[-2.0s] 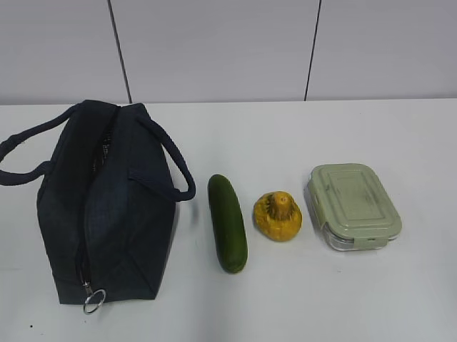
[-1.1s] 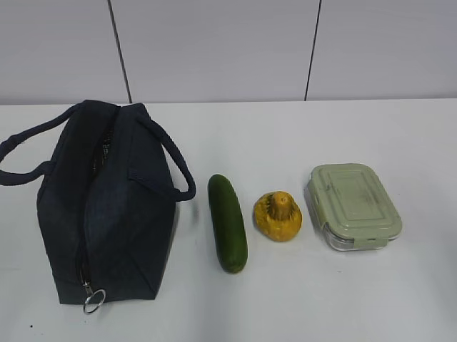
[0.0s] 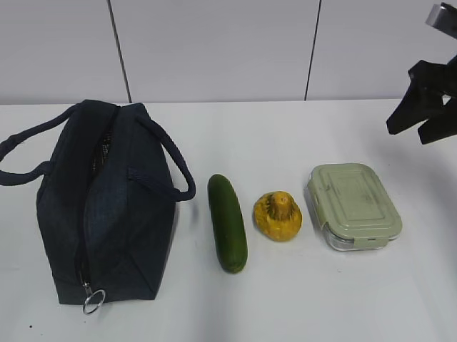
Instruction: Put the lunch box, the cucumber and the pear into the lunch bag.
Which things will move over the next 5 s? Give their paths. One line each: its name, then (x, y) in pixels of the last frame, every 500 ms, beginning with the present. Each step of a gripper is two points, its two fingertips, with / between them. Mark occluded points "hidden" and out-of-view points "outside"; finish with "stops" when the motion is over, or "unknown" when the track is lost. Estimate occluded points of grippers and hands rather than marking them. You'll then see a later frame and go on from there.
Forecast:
lunch box with green lid: (353, 206) (353, 206) (352, 206) (342, 206) (340, 206) (340, 206) (336, 207) stops
robot's right gripper: (389, 128)/(417, 136) (378, 146)/(397, 159) (367, 188)/(384, 201) (375, 200)/(390, 214) (371, 195)/(388, 211) (364, 184)/(381, 202) (348, 193)/(366, 208) (348, 199)/(364, 213) (351, 201)/(362, 211) stops

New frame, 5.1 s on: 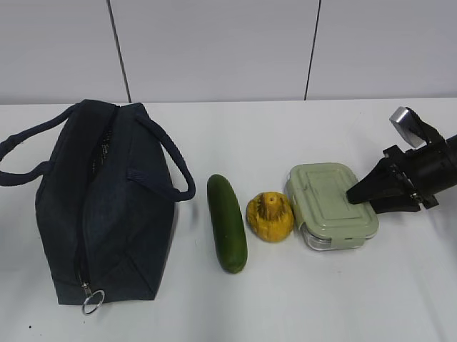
dark blue lunch bag: (106, 203) (107, 203) (107, 203) (106, 203) (106, 203) (106, 202) (106, 201) (108, 200) (108, 200) (111, 201) (116, 201)
lunch box with green lid: (332, 206) (332, 205) (331, 205) (331, 204) (333, 187) (327, 150) (293, 113) (195, 83) (111, 79) (113, 135) (131, 168)
robot's left gripper: outside (13, 185)/(33, 179) (34, 195)/(52, 189) (44, 194)/(61, 187) (55, 207)/(73, 203) (64, 205)/(64, 205) (65, 200)/(66, 200) (67, 196)/(67, 196) (67, 196)/(67, 196) (67, 193)/(67, 193) (70, 188)/(70, 188)
robot's right gripper: (350, 199)/(360, 208) (350, 198)/(360, 207) (350, 198)/(360, 207) (349, 196)/(359, 206) (351, 181)/(362, 190) (349, 144)/(359, 156) (314, 107)/(323, 121) (230, 78)/(239, 95) (129, 48)/(147, 66) (136, 91)/(150, 106) (146, 122)/(157, 130)

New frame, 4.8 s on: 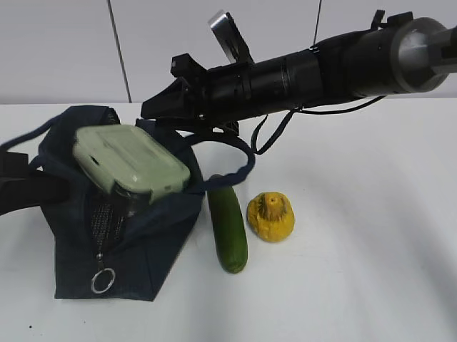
yellow pear: (271, 217) (271, 217) (271, 217) (271, 217) (271, 217) (271, 217) (271, 217) (253, 163) (185, 101) (109, 108) (118, 156)
robot's right gripper: (143, 112)/(154, 122) (149, 132)/(163, 139) (186, 98)/(208, 95) (271, 130)/(299, 120) (273, 160)/(292, 154) (255, 198)/(280, 186) (261, 214)/(281, 202) (262, 190)/(275, 182) (187, 84)/(203, 82) (119, 100)/(135, 102) (114, 123)/(138, 125)

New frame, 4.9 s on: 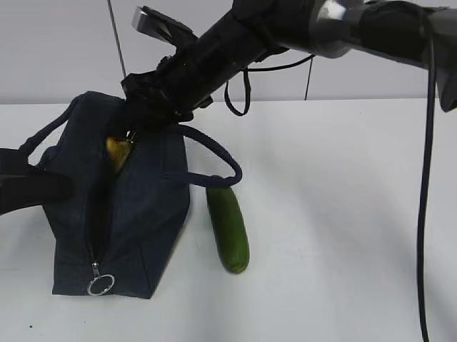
green cucumber: (228, 224) (228, 224) (228, 224) (228, 224) (228, 224) (230, 224) (236, 221) (248, 202) (249, 141) (216, 90) (174, 120)
yellow pear: (119, 155) (115, 162) (113, 165) (113, 165) (113, 165) (113, 165) (113, 165) (113, 165) (113, 165) (113, 165) hidden
robot's right gripper: (121, 126)/(142, 127) (140, 102)/(168, 101) (198, 95)/(224, 89) (241, 119)/(268, 110) (231, 184)/(262, 176) (221, 223)/(256, 213) (223, 227)/(254, 216) (235, 227)/(255, 219) (255, 149)/(275, 139) (184, 90)/(209, 90) (102, 109)/(128, 118)

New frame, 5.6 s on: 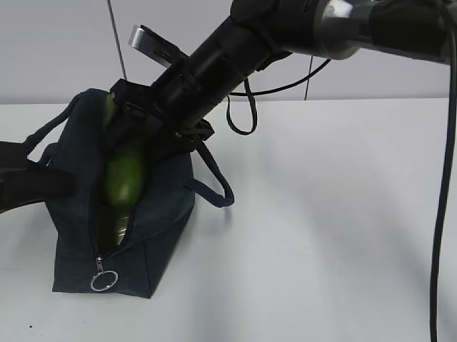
dark blue lunch bag: (117, 195) (116, 195) (116, 194) (116, 194) (116, 194) (116, 194) (114, 194) (129, 176) (197, 180) (228, 182) (226, 183)
green cucumber: (123, 155) (119, 203) (118, 206) (118, 206) (119, 206) (118, 206) (118, 206) (137, 179) (207, 180) (232, 182) (231, 182)
yellow pear: hidden (116, 168) (116, 168) (116, 168) (118, 168) (117, 168) (118, 170) (122, 159) (185, 164) (214, 162) (215, 160)
robot's left gripper: (73, 185)/(73, 185) (73, 185)/(73, 185) (73, 185)/(73, 185) (73, 184)/(73, 184) (72, 184)/(72, 184) (72, 183)/(72, 183) (71, 182)/(71, 182) (74, 157)/(74, 157) (145, 150)/(145, 150) (189, 165)/(189, 165) (190, 164)/(190, 163)
robot's right gripper: (102, 151)/(138, 160) (89, 103)/(128, 118) (141, 80)/(179, 85) (147, 90)/(185, 92) (161, 147)/(193, 146) (147, 146)/(170, 147) (153, 149)/(155, 149) (192, 122)/(193, 122) (250, 114)/(251, 114) (276, 126)/(276, 126) (264, 129)/(268, 128)

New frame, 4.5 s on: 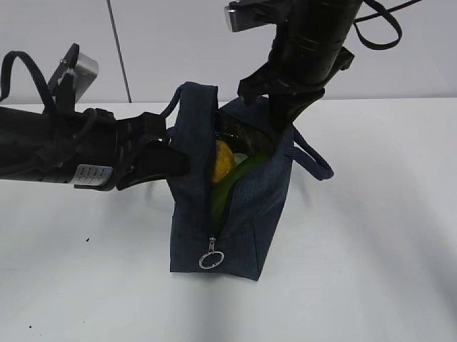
green cucumber: (233, 182) (231, 182) (226, 199) stops
yellow pear: (215, 162) (215, 160) (225, 157) (224, 157) (225, 158) (226, 158) (226, 158) (226, 158) (224, 157) stops
robot's left gripper: (189, 165)/(189, 165) (189, 164)/(191, 163) (182, 172)/(196, 165) (184, 173)/(196, 167) (191, 172)/(194, 171) (194, 173)/(194, 173) (193, 178)/(193, 178) stops
robot's right gripper: (276, 126)/(276, 126) (264, 130)/(268, 128) (247, 134)/(275, 123) (255, 108)/(285, 96) (326, 42)/(365, 27) (360, 182)/(393, 166) (306, 286)/(322, 278) (273, 305)/(286, 299) (265, 322)/(277, 310) outside/(263, 330) (239, 330)/(245, 308)

